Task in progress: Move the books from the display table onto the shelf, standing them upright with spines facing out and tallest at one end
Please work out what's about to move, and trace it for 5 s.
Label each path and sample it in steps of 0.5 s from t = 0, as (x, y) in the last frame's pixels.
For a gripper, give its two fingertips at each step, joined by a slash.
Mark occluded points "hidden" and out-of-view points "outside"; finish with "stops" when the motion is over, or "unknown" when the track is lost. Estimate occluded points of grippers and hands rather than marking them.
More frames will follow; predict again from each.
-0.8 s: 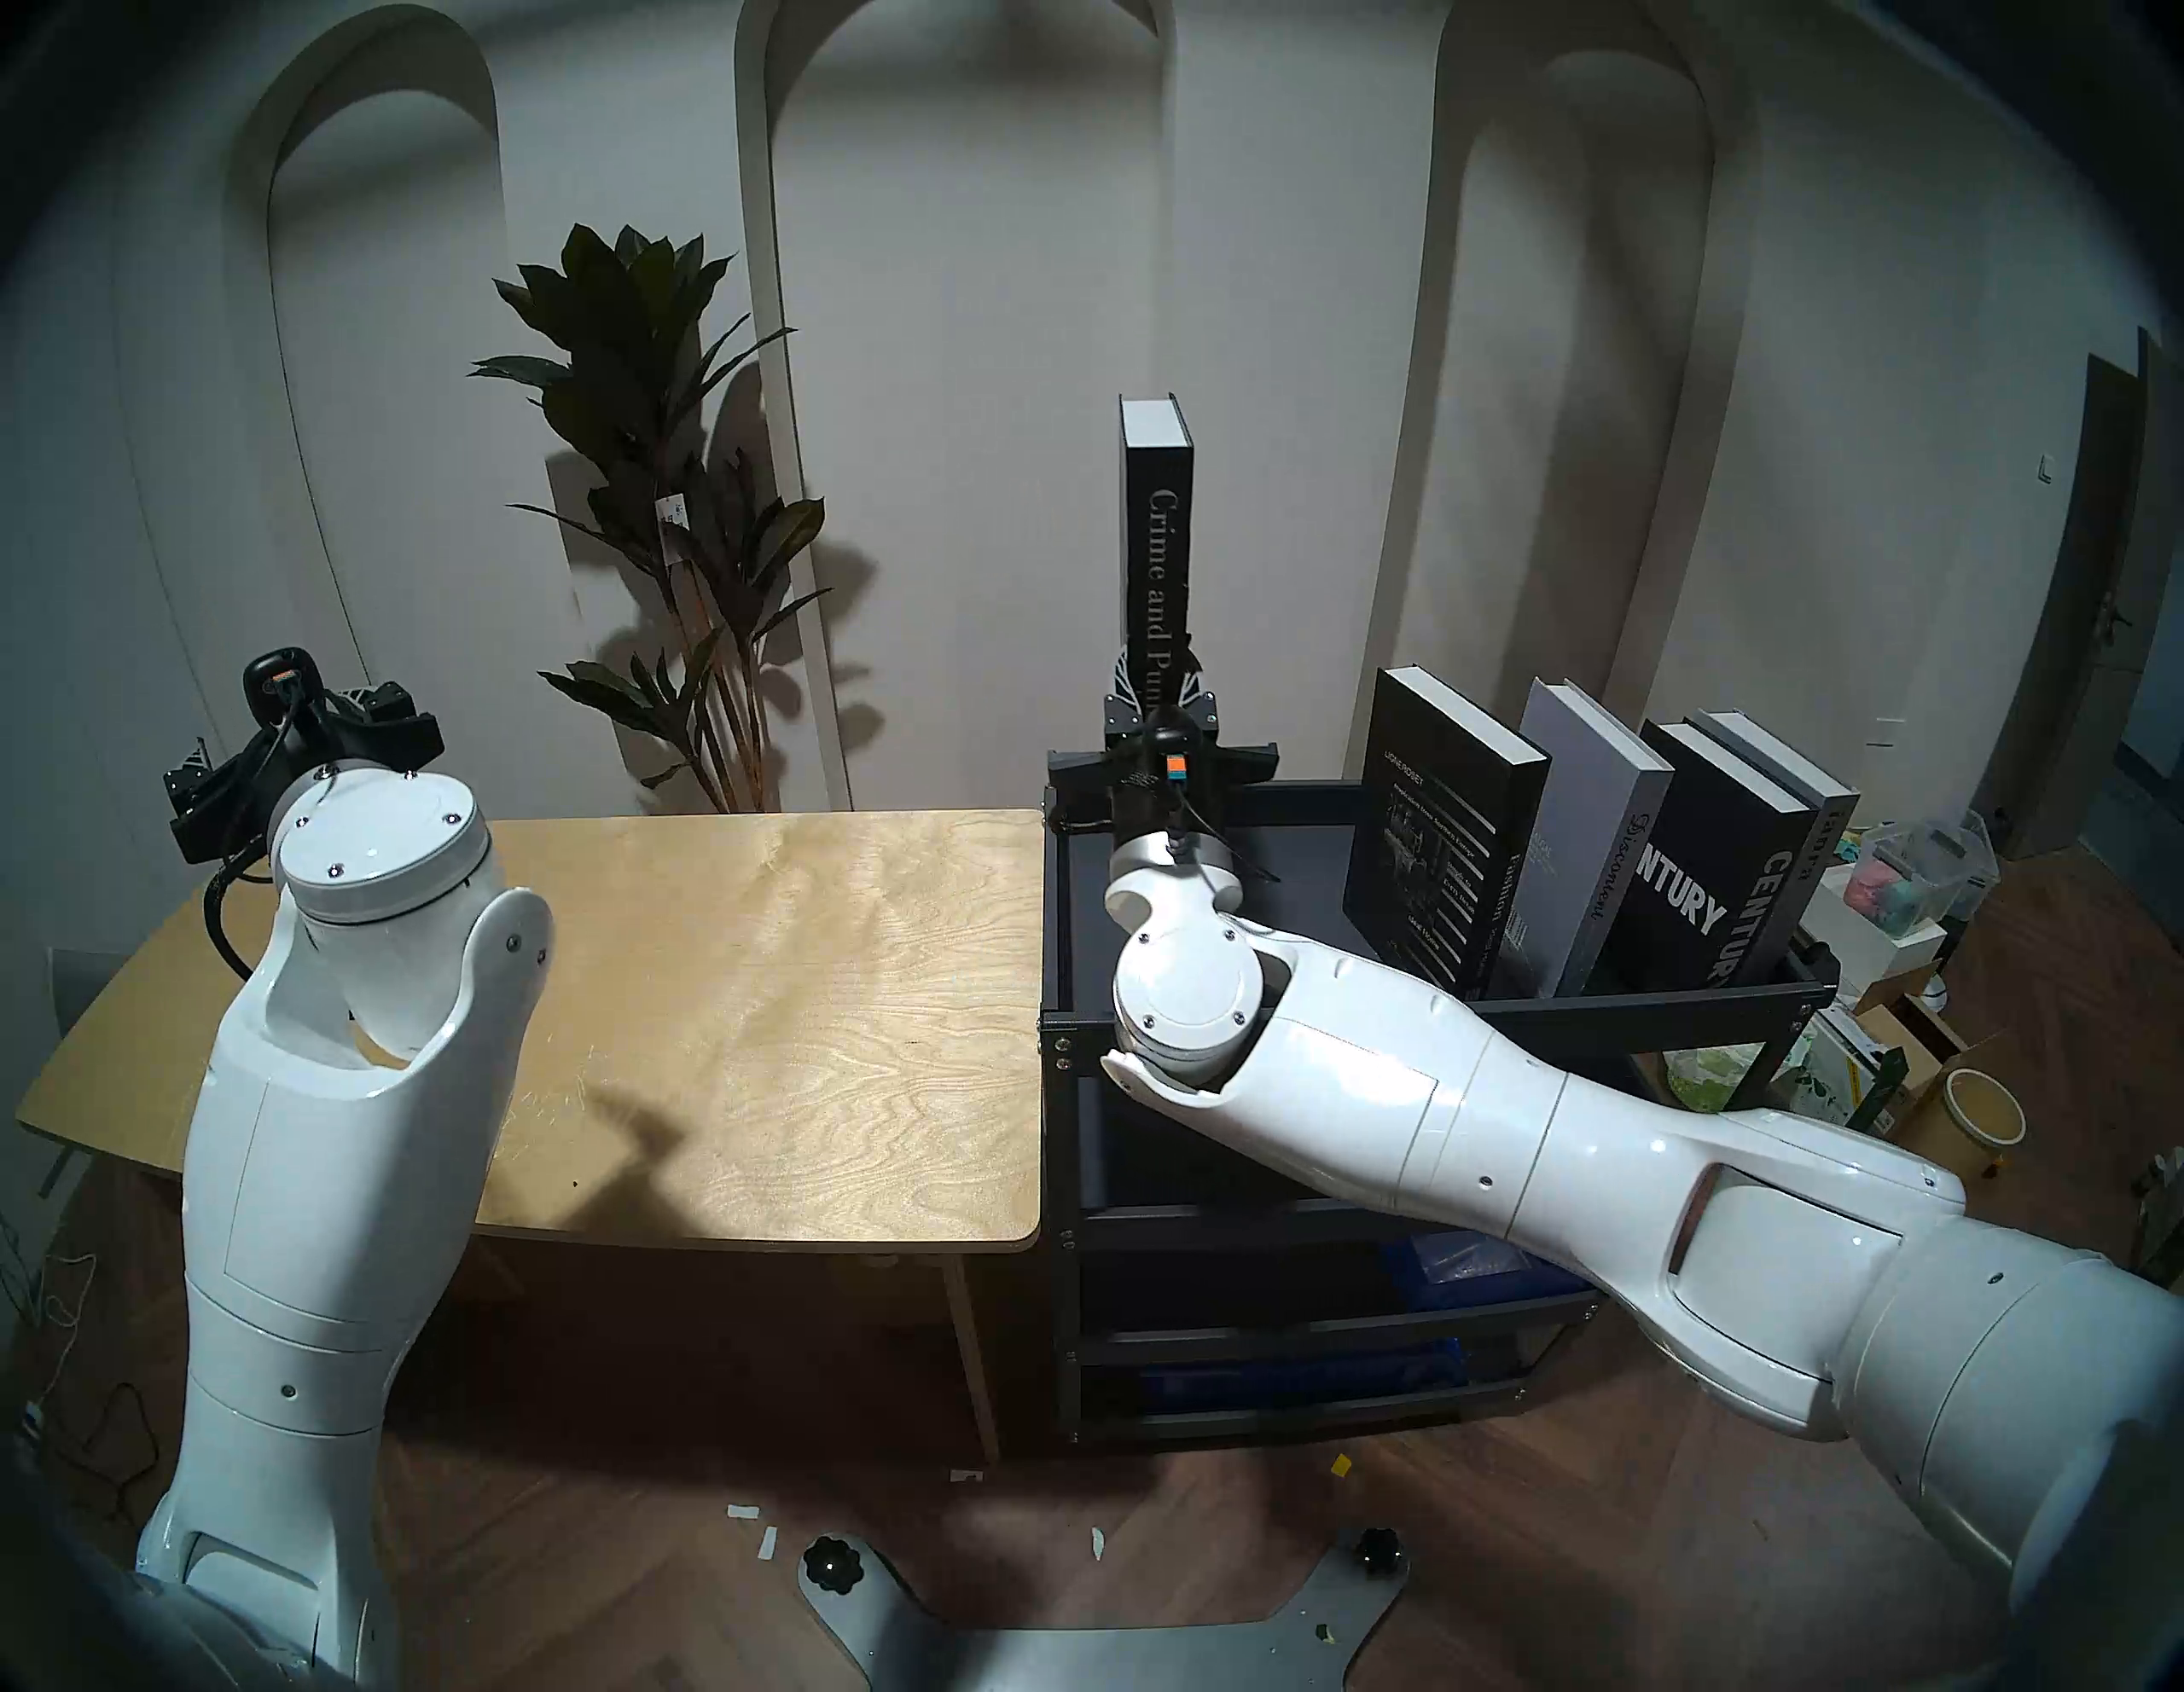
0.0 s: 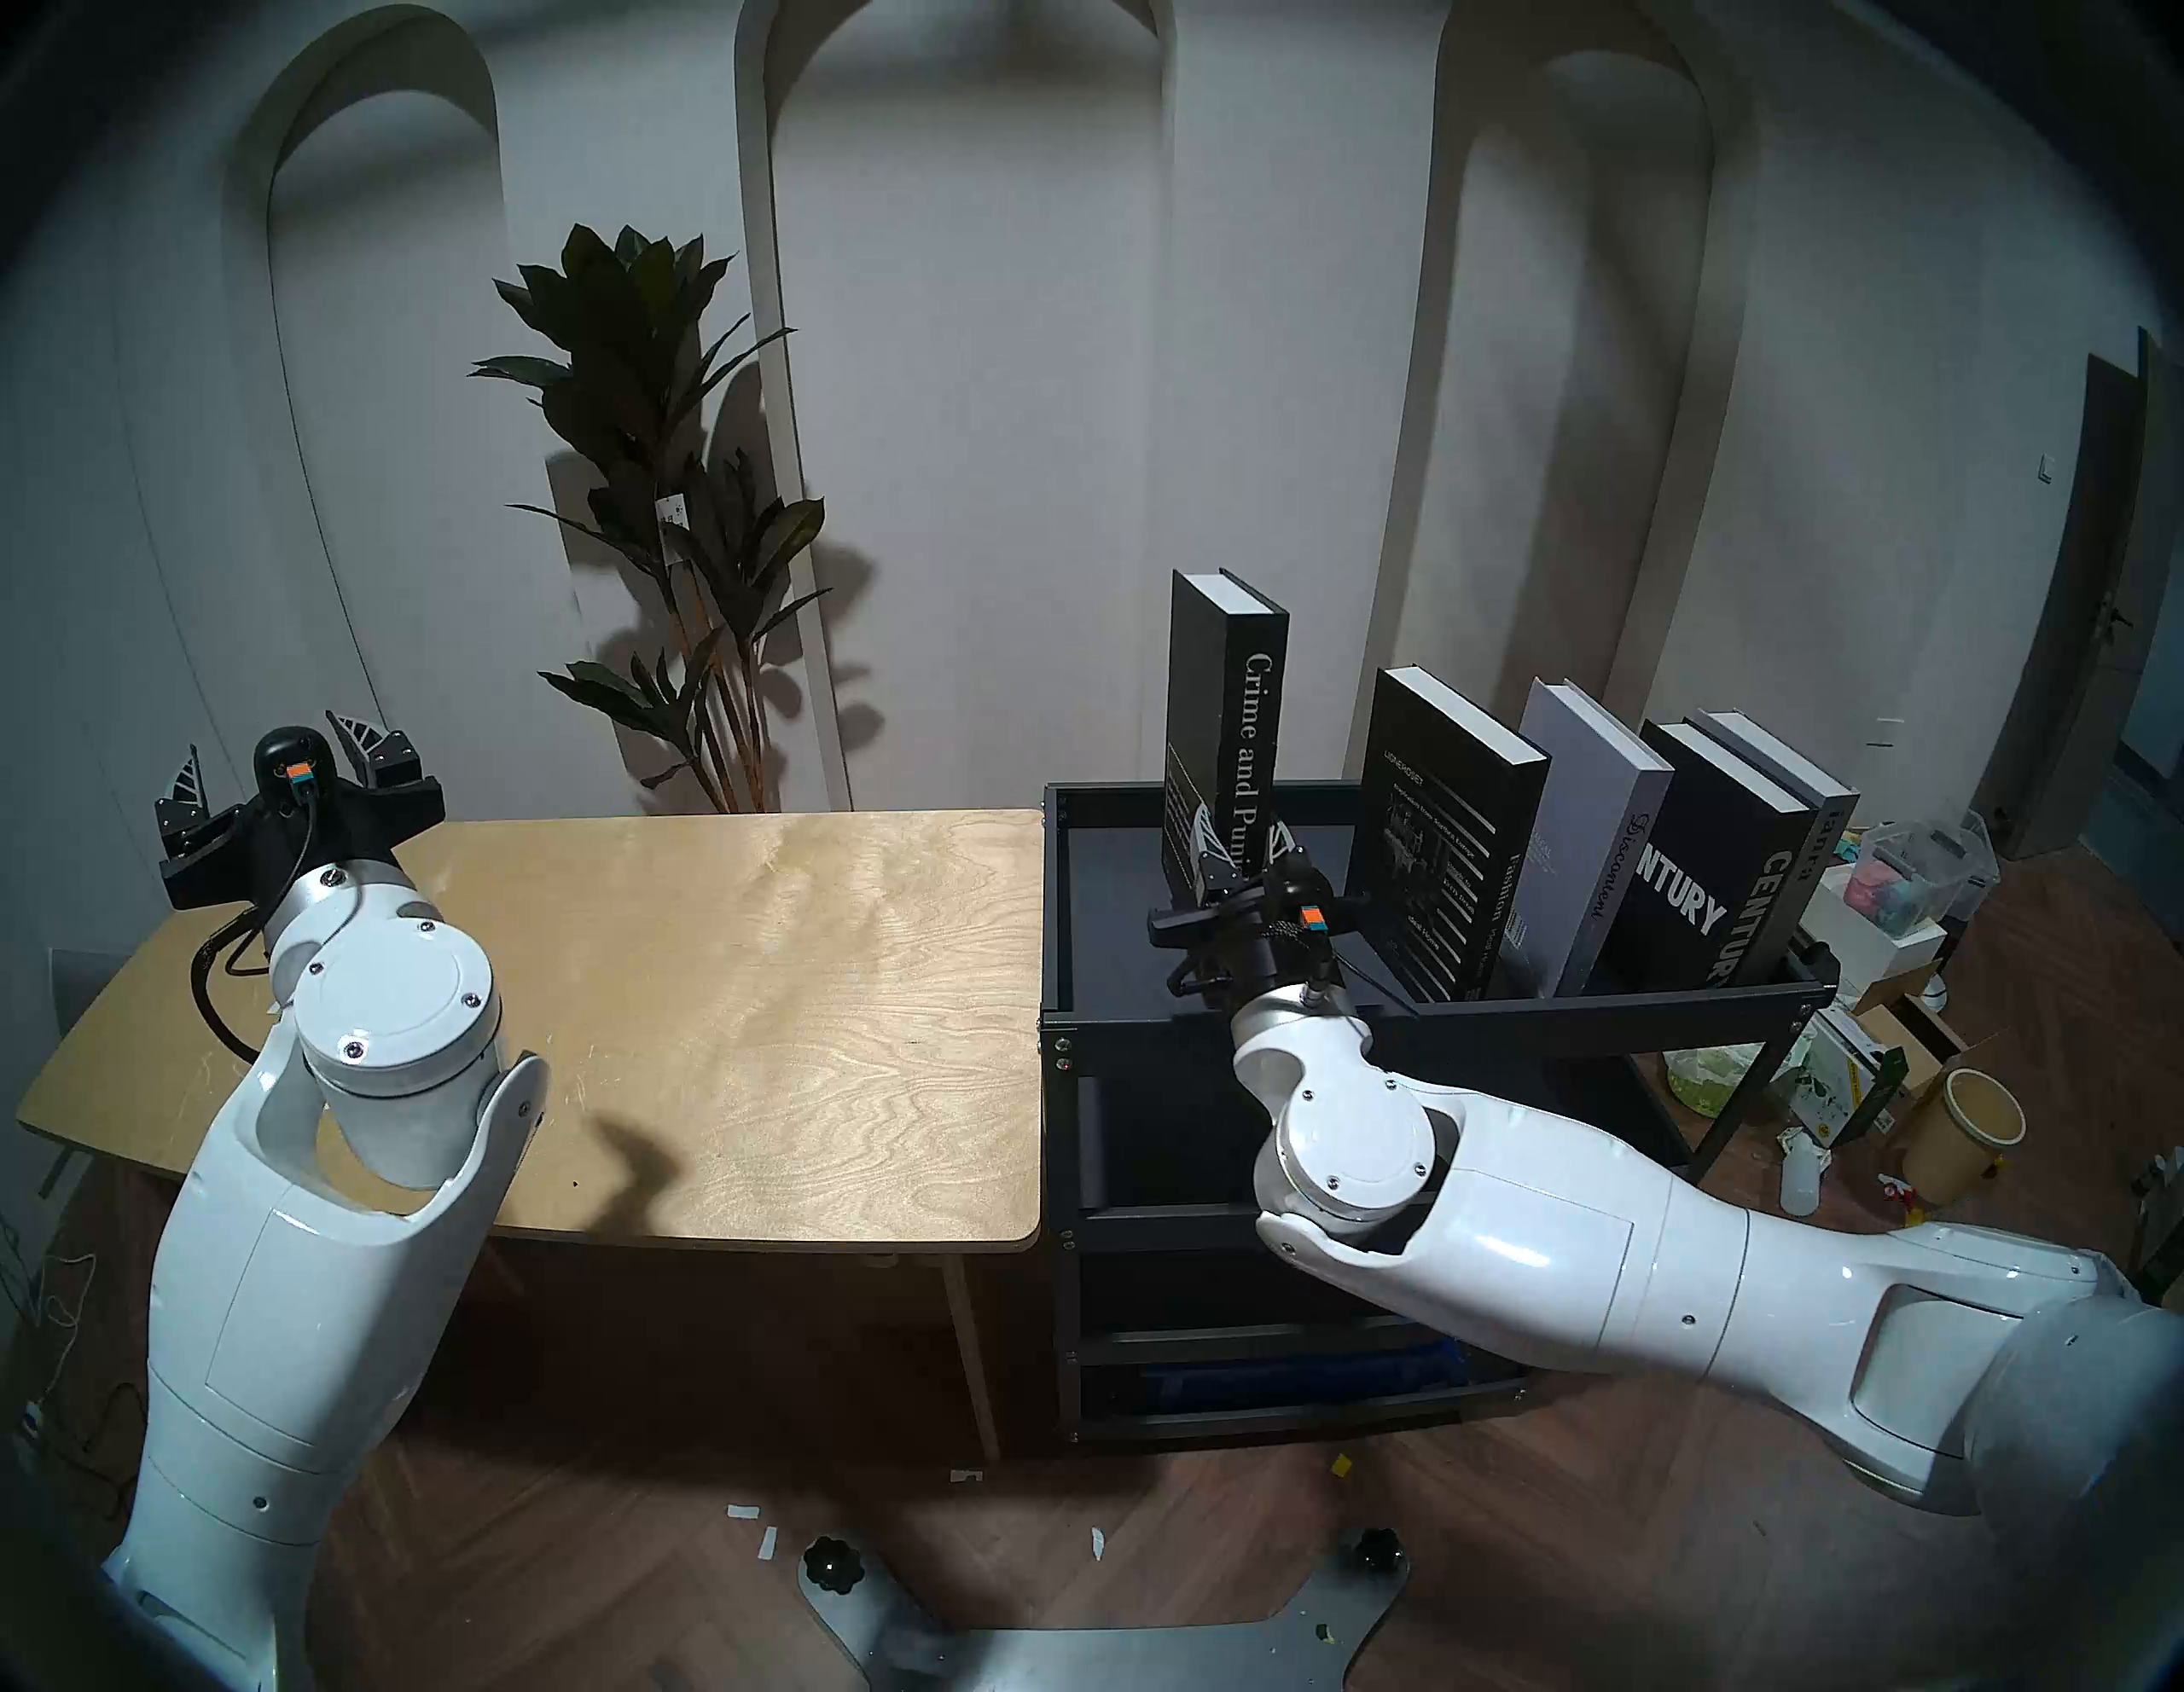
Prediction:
black Crime and Punishment book: (1222, 764) (1224, 798) (1221, 812) (1230, 812) stops
robot's left gripper: (182, 763)/(308, 725) (175, 771)/(303, 733) (150, 796)/(269, 751) (150, 797)/(271, 754) (149, 794)/(269, 750) (148, 795)/(268, 750) (147, 795)/(267, 750) (147, 795)/(267, 750) (147, 795)/(267, 750) (148, 797)/(268, 752) (293, 986)/(425, 948)
robot's right gripper: (1227, 802)/(1192, 804) (1258, 866)/(1226, 872) (1234, 875)/(1206, 884) (1244, 870)/(1215, 877) (1249, 879)/(1220, 886) (1278, 879)/(1191, 900) (1305, 801)/(1213, 818) (1382, 684)/(1279, 691) (1416, 590)/(1307, 578) (1363, 803)/(1265, 784) (1382, 966)/(1282, 969)

